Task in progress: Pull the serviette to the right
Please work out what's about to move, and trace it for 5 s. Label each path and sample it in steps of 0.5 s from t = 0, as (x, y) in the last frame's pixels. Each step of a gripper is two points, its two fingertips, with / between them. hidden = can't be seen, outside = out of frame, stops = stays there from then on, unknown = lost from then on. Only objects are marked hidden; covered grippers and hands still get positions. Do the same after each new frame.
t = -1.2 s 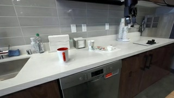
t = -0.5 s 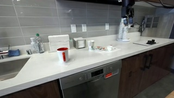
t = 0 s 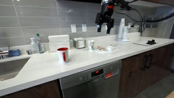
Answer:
white serviette: (66, 61) (66, 61) (66, 61) (66, 61) (66, 61) (66, 61) (66, 61) (66, 61) (69, 60) (74, 59) (80, 57)
white and red mug: (63, 55) (63, 55) (63, 55) (63, 55) (63, 55) (63, 55) (63, 55) (63, 55) (67, 54) (72, 53) (78, 52)
gripper: (108, 34)/(100, 32) (95, 46)/(85, 43) (93, 47)/(84, 44) (86, 52)/(78, 49) (76, 55)/(75, 54) (72, 57)/(72, 57) (71, 59)/(71, 59) (71, 61)/(71, 61) (74, 60)/(74, 60) (79, 57)/(79, 57) (84, 56)/(84, 56)

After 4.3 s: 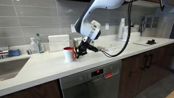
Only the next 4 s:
white serviette: (72, 60) (77, 58) (83, 57) (87, 55) stops
white and red mug: (70, 54) (75, 53) (81, 51) (85, 51) stops
gripper: (77, 58)/(77, 58) (81, 57)/(81, 57) (87, 55)/(87, 55) (91, 54)/(91, 54) (92, 53)/(92, 53) (96, 50)/(95, 50) (104, 41)/(101, 40) (109, 31)/(103, 31) (110, 28)/(104, 30)

